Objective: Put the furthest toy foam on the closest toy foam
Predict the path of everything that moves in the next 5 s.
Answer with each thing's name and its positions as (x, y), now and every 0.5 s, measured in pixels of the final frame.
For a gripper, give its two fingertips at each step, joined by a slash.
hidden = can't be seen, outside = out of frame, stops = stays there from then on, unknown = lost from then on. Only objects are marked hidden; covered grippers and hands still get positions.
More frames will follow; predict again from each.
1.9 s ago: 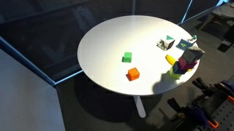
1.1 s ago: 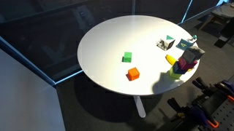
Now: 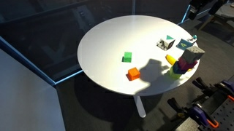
gripper: (211, 15)/(191, 19) (198, 13)/(179, 18) (190, 20)/(173, 25) (186, 21)/(171, 25) (185, 18)/(171, 23) (185, 18)/(171, 23) (185, 18)/(171, 23) (181, 20)/(169, 24) (180, 24)/(169, 28) (178, 29)/(168, 33) (177, 31)/(168, 35)

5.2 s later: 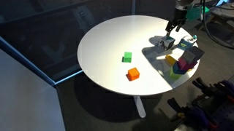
white foam cube with teal triangle: (167, 43) (167, 43) (167, 43) (167, 43) (167, 43) (167, 43) (167, 43) (167, 40) (170, 36) (175, 30) (183, 28)
gripper: (177, 32)/(168, 36) (175, 33)/(167, 37) (174, 34)/(166, 38) (173, 35)/(165, 39) (172, 36)/(164, 40) (172, 36)/(165, 41) (171, 38)/(165, 41) (169, 38)/(167, 39) (170, 31)/(168, 32) (176, 26)/(174, 27) (185, 24)/(183, 24)

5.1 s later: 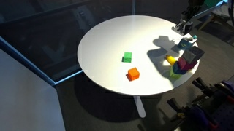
white foam cube with teal triangle: (184, 28) (190, 34) (195, 38) (199, 40) (196, 43) (193, 44) stops
gripper: (186, 24)/(184, 25) (193, 30)/(191, 31) (198, 34)/(196, 35) (202, 35)/(200, 36) (198, 39)/(196, 40) (196, 40)/(194, 41) stops

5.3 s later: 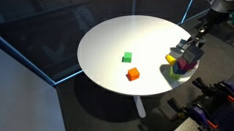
white foam cube with teal triangle: (195, 45) (196, 45) (198, 46) (198, 46) stops
gripper: (197, 41)/(195, 42) (198, 42)/(197, 43) (200, 43)/(199, 44) (200, 44)/(199, 46) (201, 44)/(199, 46) (205, 40)/(199, 47) (206, 39)/(200, 46) (210, 33)/(203, 40) (206, 24)/(197, 31) (192, 22)/(182, 29) (194, 22)/(184, 29)

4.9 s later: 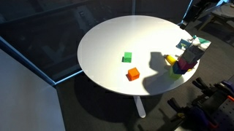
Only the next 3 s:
gripper: (192, 22)/(182, 29) (212, 23)/(203, 32) outside/(227, 29) outside outside stops

